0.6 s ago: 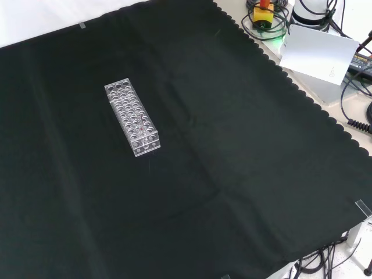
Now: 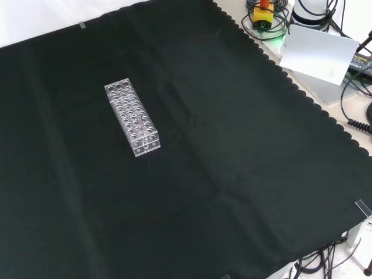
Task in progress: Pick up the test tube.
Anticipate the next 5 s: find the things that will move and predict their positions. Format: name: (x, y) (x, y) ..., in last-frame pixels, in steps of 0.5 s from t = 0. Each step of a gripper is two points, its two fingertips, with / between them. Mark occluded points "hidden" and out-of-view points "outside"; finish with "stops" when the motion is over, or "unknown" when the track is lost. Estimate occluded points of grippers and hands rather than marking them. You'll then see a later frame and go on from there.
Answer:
black and white robot gripper: outside outside outside (120, 11)/(168, 18) (109, 43)/(154, 44) (106, 72)/(146, 68) (109, 96)/(147, 89) (117, 109)/(151, 101) (126, 119)/(155, 112) (133, 122)/(148, 118) (135, 128)/(147, 124)

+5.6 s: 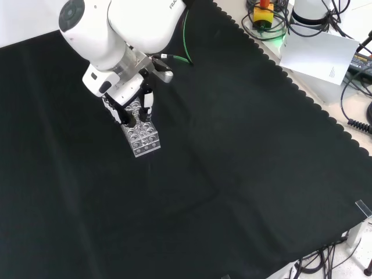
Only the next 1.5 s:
clear glass test tube: (140, 128) (138, 122) (136, 116) (134, 109)
black and white robot gripper: (133, 126)/(145, 121) (131, 119)/(142, 115) (129, 113)/(140, 109) (127, 106)/(138, 102)

